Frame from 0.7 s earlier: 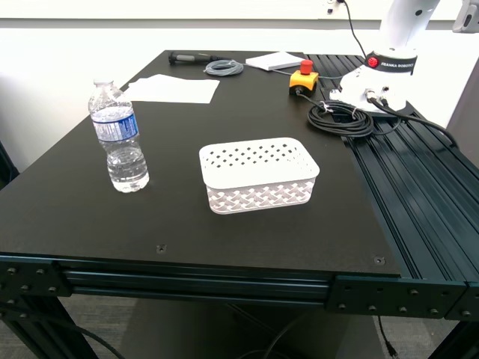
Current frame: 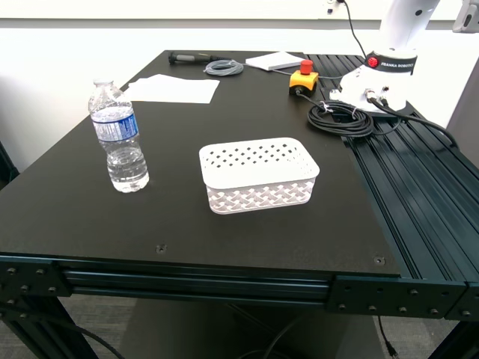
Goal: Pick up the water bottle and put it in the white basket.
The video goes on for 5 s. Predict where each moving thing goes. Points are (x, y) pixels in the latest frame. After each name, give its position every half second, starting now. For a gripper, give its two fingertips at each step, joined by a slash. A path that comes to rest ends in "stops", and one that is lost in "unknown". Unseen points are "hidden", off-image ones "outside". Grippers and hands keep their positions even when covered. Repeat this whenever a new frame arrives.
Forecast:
clear water bottle with blue label: (120, 136) (120, 136) (120, 136) (123, 135) (136, 132) (136, 133) (153, 124) (182, 107) (243, 67) (282, 105) (289, 123)
white plastic basket: (259, 175) (259, 175) (259, 175) (259, 175) (259, 175) (259, 175) (263, 175) (269, 174) (281, 174) (281, 173) (280, 169)
black two-finger gripper: outside outside (76, 31)/(94, 24) (90, 80)/(112, 71) (98, 83)/(130, 72) (120, 82)/(142, 73) (127, 91)/(155, 82) (158, 75)/(174, 73) (223, 36)/(239, 34) (261, 81)/(281, 79) (257, 86)/(289, 79)

